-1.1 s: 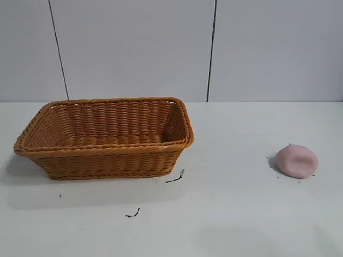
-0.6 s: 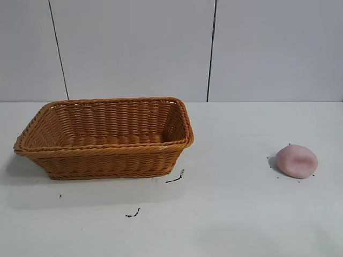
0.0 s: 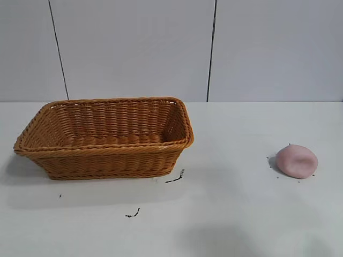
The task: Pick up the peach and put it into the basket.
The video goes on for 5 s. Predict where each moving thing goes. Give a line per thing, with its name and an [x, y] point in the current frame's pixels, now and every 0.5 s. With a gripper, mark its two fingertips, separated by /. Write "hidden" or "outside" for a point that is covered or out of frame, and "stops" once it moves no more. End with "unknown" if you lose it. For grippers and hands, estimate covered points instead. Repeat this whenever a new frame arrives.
pink peach: [297, 161] [297, 161] [297, 161] [297, 161] [285, 118] [273, 74] [230, 75] [164, 112] [133, 130] [130, 133] [128, 136]
black robot gripper: outside outside [288, 132]/[337, 133] [273, 161]/[323, 162] [267, 119]/[303, 116] [261, 75]/[284, 68] [222, 77]/[238, 69] [157, 115]/[170, 107] [146, 115]/[165, 108] [177, 84]/[208, 78] [212, 58]/[254, 54]

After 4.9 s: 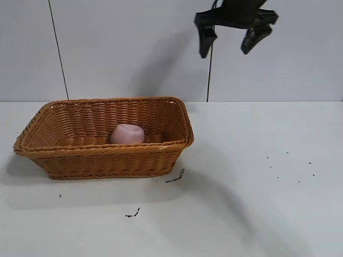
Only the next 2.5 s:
black robot gripper: [203, 58]/[245, 54] [258, 59]/[302, 58] [285, 27]/[339, 28] outside outside outside

